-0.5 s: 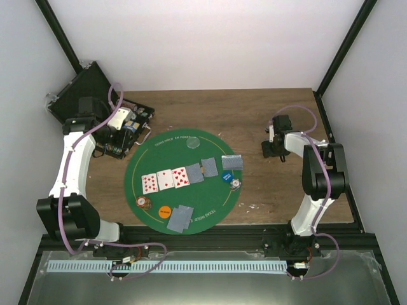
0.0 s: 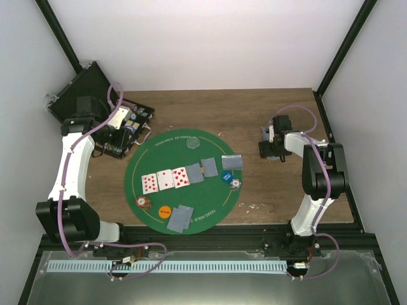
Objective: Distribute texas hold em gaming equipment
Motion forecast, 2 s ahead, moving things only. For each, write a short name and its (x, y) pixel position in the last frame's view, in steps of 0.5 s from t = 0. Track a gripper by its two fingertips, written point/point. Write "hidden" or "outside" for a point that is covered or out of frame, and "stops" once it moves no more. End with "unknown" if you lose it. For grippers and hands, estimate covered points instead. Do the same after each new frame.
left gripper: (123, 132)/(118, 142) (111, 135)/(120, 142) (99, 139)/(121, 141) (91, 143)/(124, 142) (105, 148)/(137, 146)
right gripper: (262, 144)/(287, 141) (264, 143)/(293, 142) (267, 143)/(299, 144) (268, 143)/(302, 145) (264, 145)/(297, 144)

